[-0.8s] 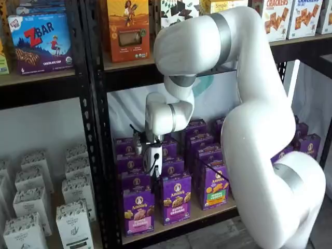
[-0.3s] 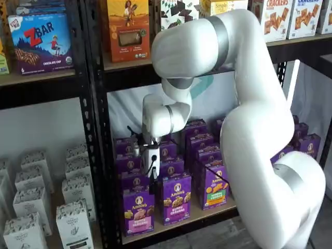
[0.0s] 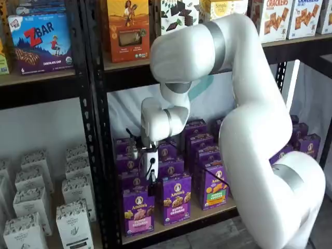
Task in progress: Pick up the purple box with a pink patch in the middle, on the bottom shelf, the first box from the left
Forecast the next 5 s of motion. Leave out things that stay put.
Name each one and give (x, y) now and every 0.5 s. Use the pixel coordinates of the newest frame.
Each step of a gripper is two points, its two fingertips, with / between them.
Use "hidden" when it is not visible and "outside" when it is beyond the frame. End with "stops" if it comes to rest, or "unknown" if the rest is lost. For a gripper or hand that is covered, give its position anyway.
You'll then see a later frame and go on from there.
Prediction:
purple box with pink patch: (139, 212) (139, 212) (139, 212) (139, 212) (139, 212) (139, 212) (139, 213) (139, 213) (139, 214) (140, 216) (143, 217)
white gripper with black fingers: (151, 196)/(148, 183) (150, 199)/(147, 186) (149, 203)/(146, 190) (148, 206)/(145, 193) (148, 209)/(145, 196) (148, 209)/(145, 197) (148, 209)/(145, 198) (147, 208)/(145, 200) (146, 207)/(145, 202) (147, 209)/(146, 203) (151, 209)/(149, 203)

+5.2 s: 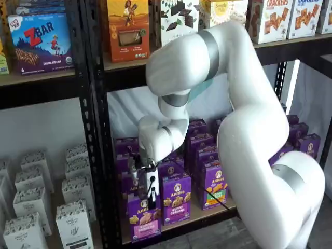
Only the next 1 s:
purple box with pink patch: (144, 218) (149, 212) (157, 205)
white gripper with black fingers: (152, 209)/(150, 203) (158, 203)/(156, 198) (167, 196)/(164, 190)

